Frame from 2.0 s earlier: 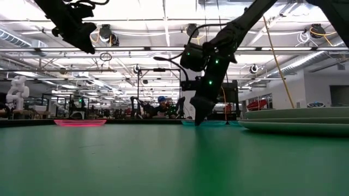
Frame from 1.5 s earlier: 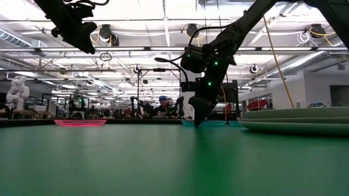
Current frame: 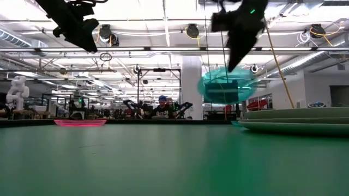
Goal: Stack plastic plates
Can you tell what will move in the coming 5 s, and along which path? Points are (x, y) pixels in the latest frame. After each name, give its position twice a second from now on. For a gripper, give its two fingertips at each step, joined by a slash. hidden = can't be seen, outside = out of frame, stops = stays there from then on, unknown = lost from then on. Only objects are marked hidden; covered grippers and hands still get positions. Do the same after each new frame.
translucent teal plate: (227, 85) (279, 79) (292, 91) hidden hidden hidden hidden hidden hidden hidden hidden
robot's left gripper: (92, 51)/(97, 51) (93, 50)/(98, 50) (96, 47)/(101, 47) (98, 45)/(103, 45) (103, 51)/(108, 50) (90, 101)/(94, 101) (89, 112)/(93, 113) (91, 110)/(96, 111) (96, 120)/(100, 121) stops
robot's right gripper: (229, 72)/(229, 72) (283, 62)/(283, 62) (295, 76)/(295, 76) (303, 95)/(300, 96) (245, 64)/(242, 65) (210, 25)/(210, 26) (210, 27)/(209, 28) (210, 31)/(210, 32) stops

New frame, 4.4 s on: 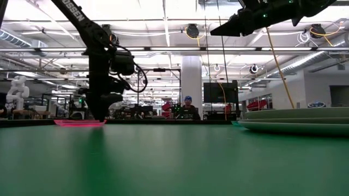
translucent pink plate: (80, 123) (80, 123) (83, 123) (86, 122) (102, 117) (128, 103) (144, 91) (152, 85) (155, 82) (157, 80) (159, 79)
robot's left gripper: (98, 119)/(102, 121) (97, 119)/(102, 121) (95, 123)/(99, 125) (99, 124)/(99, 124) (106, 116)/(106, 117) (127, 89)/(127, 89) (133, 80)/(133, 80) (141, 72)/(141, 72) (144, 69)/(144, 69) stops
robot's right gripper: (210, 32)/(210, 33) (210, 33)/(210, 33) (210, 33)/(211, 33) (210, 33)/(211, 33) (210, 33)/(211, 33) (199, 42)/(198, 41) (177, 60)/(175, 60) (170, 66)/(168, 66) (171, 65)/(168, 65) stops

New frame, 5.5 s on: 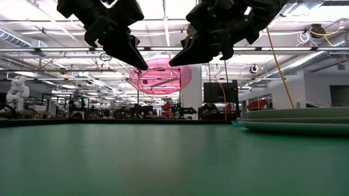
translucent pink plate: (160, 77) (174, 82) (229, 80) (272, 81) (284, 84) (292, 91) hidden hidden hidden hidden hidden
robot's left gripper: (146, 68)/(144, 68) (145, 59)/(142, 60) (142, 52)/(140, 54) (131, 68)/(130, 70) (127, 71)/(126, 73) (127, 71)/(126, 73) (127, 71)/(126, 73) (128, 70)/(127, 72) (131, 68)/(130, 70) (135, 65)/(133, 68) (134, 64)/(134, 67)
robot's right gripper: (170, 63)/(170, 63) (179, 70)/(179, 70) (227, 63)/(227, 63) (265, 64)/(265, 64) (272, 68)/(272, 68) (273, 78)/(273, 79) (271, 78)/(272, 80) (242, 77)/(248, 80) (226, 83)/(233, 87) (253, 109)/(260, 109) (264, 116)/(271, 115)

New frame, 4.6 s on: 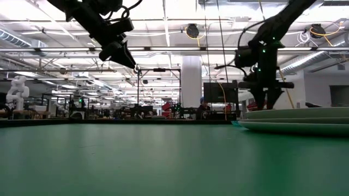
translucent teal plate: (255, 124) (255, 124) (252, 124) (245, 124) (237, 122) (214, 113) (232, 72) (285, 94) hidden hidden hidden
robot's left gripper: (135, 64)/(134, 67) (134, 64)/(134, 67) (134, 65)/(133, 68) (134, 65)/(134, 68) (134, 65)/(134, 68) (134, 64)/(134, 68) (134, 65)/(133, 68) (131, 68)/(130, 71) (130, 69)/(130, 71) (115, 79)/(116, 79) (110, 65)/(108, 65)
robot's right gripper: (259, 111)/(267, 111) (264, 117)/(271, 116) (267, 126)/(274, 125) (253, 124)/(260, 125) (255, 124)/(256, 124) (230, 111)/(230, 111) (233, 87)/(233, 87) (286, 91)/(286, 91) (285, 90)/(287, 92) (277, 74)/(278, 77) (310, 71)/(308, 77)

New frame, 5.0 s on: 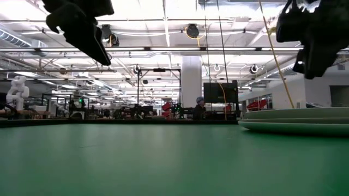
robot's left gripper: (110, 65)/(108, 65) (107, 42)/(101, 41) (87, 17)/(81, 13) (80, 20)/(70, 15) (79, 55)/(68, 49) (81, 59)/(71, 53) (87, 76)/(82, 72) stops
robot's right gripper: (310, 71)/(308, 77) outside (261, 39)/(261, 39) (267, 18)/(267, 19) (278, 32)/(278, 32) (268, 54)/(268, 54) (265, 63)/(265, 63) stops

